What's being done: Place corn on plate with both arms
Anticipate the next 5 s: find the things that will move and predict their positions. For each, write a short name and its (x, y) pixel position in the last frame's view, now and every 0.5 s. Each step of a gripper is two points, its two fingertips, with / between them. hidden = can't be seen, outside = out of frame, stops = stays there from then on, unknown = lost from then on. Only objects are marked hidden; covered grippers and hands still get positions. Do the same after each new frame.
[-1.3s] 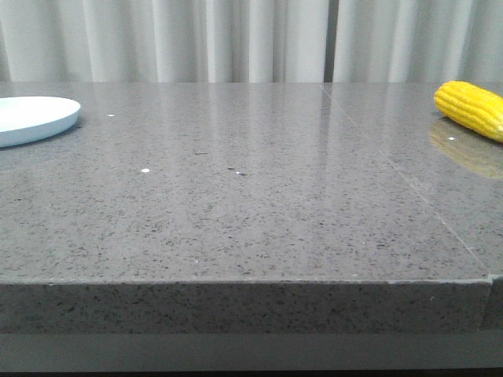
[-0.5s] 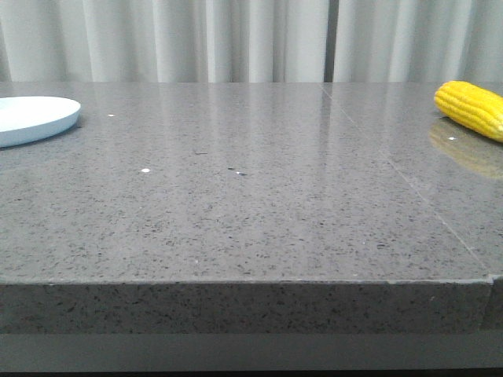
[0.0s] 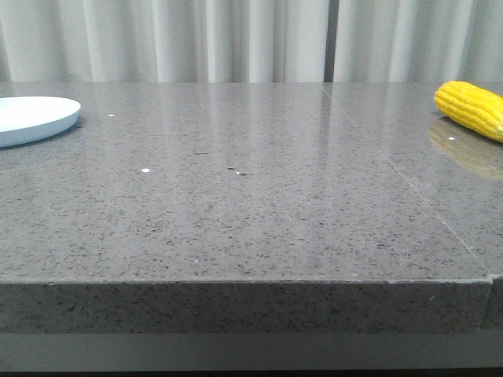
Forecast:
light blue plate: (8, 121) (8, 121) (8, 121) (8, 121) (8, 121) (8, 121) (8, 121) (8, 121) (36, 95) (73, 66) (213, 93)
robot's left gripper: outside outside outside outside outside outside outside outside outside outside (147, 45)/(148, 44)

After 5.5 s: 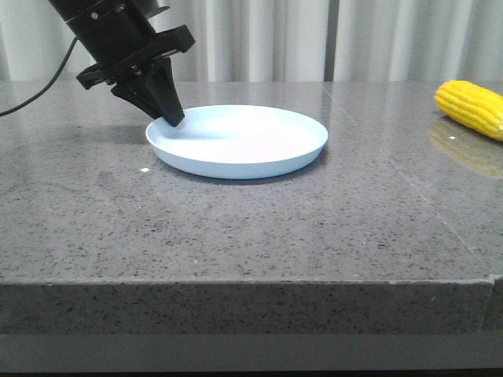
yellow corn cob: (479, 111) (479, 111) (479, 111) (479, 111) (479, 111) (479, 111) (479, 111) (479, 111) (478, 108) (418, 62) (337, 54)
robot's left gripper: (176, 92)/(178, 91) (139, 67)/(166, 64) outside outside outside outside outside stops
robot's right gripper: outside outside outside outside outside outside outside (482, 79)/outside (461, 119)/(496, 119) (420, 69)/(453, 70) (249, 43)/(283, 45)

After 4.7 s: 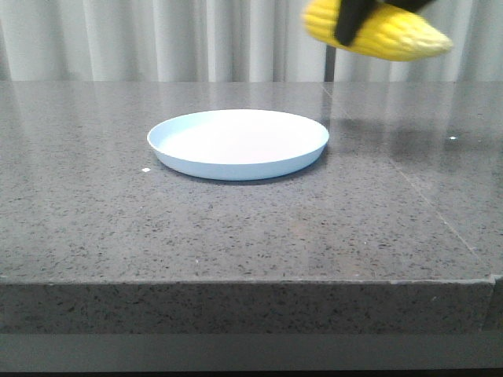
yellow corn cob: (375, 29) (309, 71) (244, 113) (231, 121) stops
robot's right gripper: (352, 41)/(384, 43) (223, 89)/(256, 89) (205, 114)/(254, 112) outside outside outside outside outside outside outside outside

